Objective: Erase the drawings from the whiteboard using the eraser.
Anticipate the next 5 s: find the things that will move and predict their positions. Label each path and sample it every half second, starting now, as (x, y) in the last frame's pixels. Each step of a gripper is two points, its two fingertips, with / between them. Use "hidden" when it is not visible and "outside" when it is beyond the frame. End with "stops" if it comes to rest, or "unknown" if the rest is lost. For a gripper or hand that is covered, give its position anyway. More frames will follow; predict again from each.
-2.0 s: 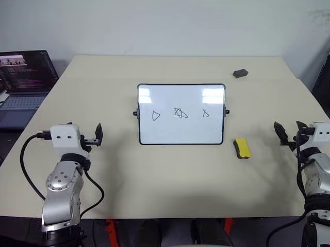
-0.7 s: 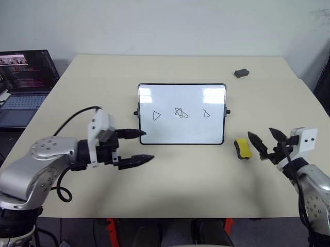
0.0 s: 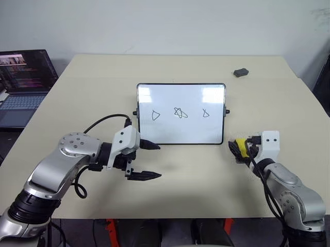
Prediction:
yellow and black eraser: (242, 148) (242, 148) (243, 148) (247, 133) (252, 114) (237, 97) (224, 96) (219, 96) (216, 99) (211, 108) (205, 117)
left gripper: (161, 148)/(162, 175) (161, 147)/(162, 174) (159, 150)/(161, 177) (159, 144)/(163, 169) (157, 136)/(165, 160) (159, 132)/(166, 156) (159, 130)/(167, 154) (160, 128)/(169, 151) (162, 127)/(171, 151) (161, 130)/(169, 153) (160, 133)/(168, 156)
right gripper: (228, 141)/(249, 137) (230, 139)/(247, 135) (236, 140)/(247, 138) (239, 127)/(251, 123) (242, 109)/(256, 105) (227, 92)/(240, 87) (214, 91)/(227, 86) (210, 92)/(222, 87) (207, 95)/(219, 90) (202, 105)/(213, 100) (197, 115)/(207, 109)

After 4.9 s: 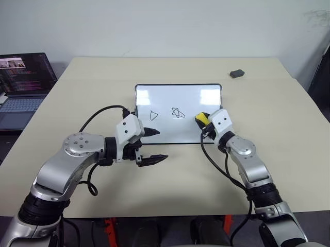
yellow and black eraser: (203, 120) (212, 104) (213, 108) (214, 113) (213, 120) (208, 135) (200, 138) (193, 110) (186, 107) (182, 121) (187, 103)
left gripper: (160, 133)/(169, 156) (159, 133)/(168, 156) (159, 134)/(168, 157) (160, 135)/(169, 158) (160, 136)/(169, 159) (143, 136)/(156, 156) (134, 134)/(149, 151) (131, 128)/(147, 145) (132, 126)/(148, 142) stops
right gripper: (195, 118)/(205, 113) (204, 102)/(214, 96) (205, 106)/(215, 101) (206, 111)/(216, 105) (205, 118)/(215, 112) (198, 134)/(206, 127) (189, 138)/(196, 129) (183, 109)/(191, 101) (177, 105)/(186, 98) (173, 121)/(182, 113) (179, 101)/(188, 95)

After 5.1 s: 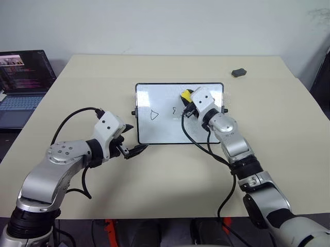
yellow and black eraser: (188, 98) (179, 109) (179, 117) (189, 106) (189, 126) (193, 110) (186, 122) (189, 112) (186, 118) (189, 112) (201, 138)
left gripper: (134, 127)/(149, 144) (134, 127)/(149, 144) (135, 128)/(150, 144) (136, 128)/(151, 145) (138, 128)/(152, 145) (138, 128)/(153, 146) (138, 129)/(153, 147) (138, 129)/(153, 147) (137, 128)/(153, 146) (136, 127)/(151, 144) (128, 132)/(145, 147)
right gripper: (180, 96)/(189, 90) (171, 109)/(180, 102) (171, 117)/(180, 109) (182, 105)/(190, 98) (181, 126)/(189, 118) (185, 109)/(193, 102) (179, 122)/(187, 114) (182, 111)/(190, 104) (178, 118)/(186, 110) (180, 111)/(188, 103) (190, 138)/(196, 130)

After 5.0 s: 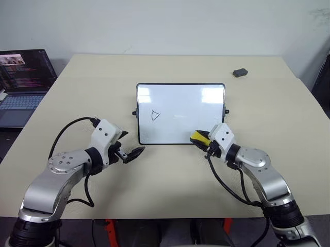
yellow and black eraser: (201, 138) (200, 139) (199, 136) (197, 127) (181, 121) (159, 99) (158, 115) (156, 111) (152, 116) (153, 114) (153, 123)
left gripper: (128, 132)/(145, 147) (118, 128)/(138, 140) (117, 128)/(137, 140) (117, 129)/(136, 142) (115, 129)/(135, 142) stops
right gripper: (190, 138)/(196, 130) (189, 139)/(196, 131) (188, 135)/(195, 127) (186, 126)/(192, 118) (171, 121)/(176, 112) (150, 99)/(156, 91) (151, 116)/(156, 107) (149, 114)/(154, 104) (145, 118)/(150, 109) (147, 117)/(151, 107) (146, 125)/(150, 116)

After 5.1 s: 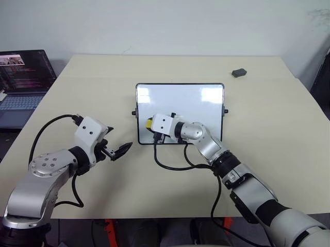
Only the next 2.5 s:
yellow and black eraser: (153, 125) (182, 126) (215, 136) (247, 145) (248, 148) (248, 149)
left gripper: (114, 128)/(133, 142) (138, 130)/(152, 148) (167, 134)/(176, 157) (197, 138)/(200, 166) (173, 137)/(182, 157) (144, 132)/(162, 143)
right gripper: (146, 127)/(150, 118) (175, 126)/(181, 118) (207, 132)/(216, 127) (240, 138)/(251, 135) (240, 145)/(258, 142) (241, 152)/(266, 148)

